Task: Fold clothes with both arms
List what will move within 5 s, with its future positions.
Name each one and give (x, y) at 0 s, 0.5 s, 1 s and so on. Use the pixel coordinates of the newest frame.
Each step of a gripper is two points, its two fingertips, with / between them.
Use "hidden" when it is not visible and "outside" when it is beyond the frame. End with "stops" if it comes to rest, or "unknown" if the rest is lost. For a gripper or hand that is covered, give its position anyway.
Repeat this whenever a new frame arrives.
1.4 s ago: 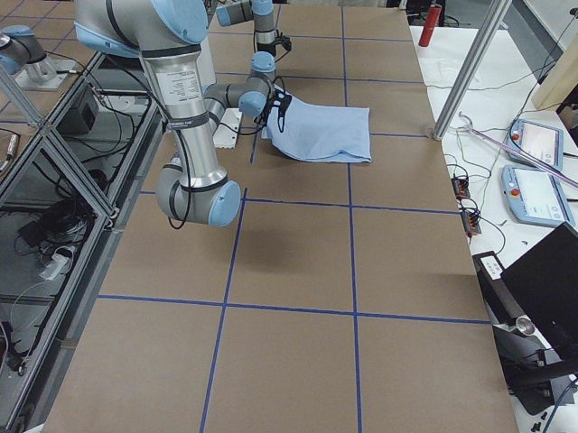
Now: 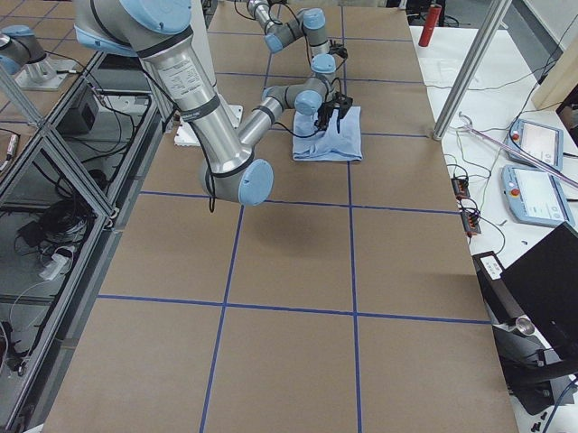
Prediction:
light blue shirt: (328, 133) (332, 134) (336, 134) stops
robot's left gripper: (325, 95)/(325, 96) (362, 96)/(363, 96) (367, 89)/(374, 96) (369, 69)/(374, 77) (369, 25)/(368, 34) outside/(351, 5) outside outside outside stops
robot's right gripper: (322, 128)/(321, 129) (359, 139)/(358, 141) (377, 132)/(369, 146) (377, 134)/(372, 150) (386, 181)/(390, 200) (363, 247)/(370, 275) (331, 278)/(336, 310) (314, 280)/(314, 313) (307, 280)/(306, 313) (315, 270)/(313, 301) (320, 261)/(318, 292)

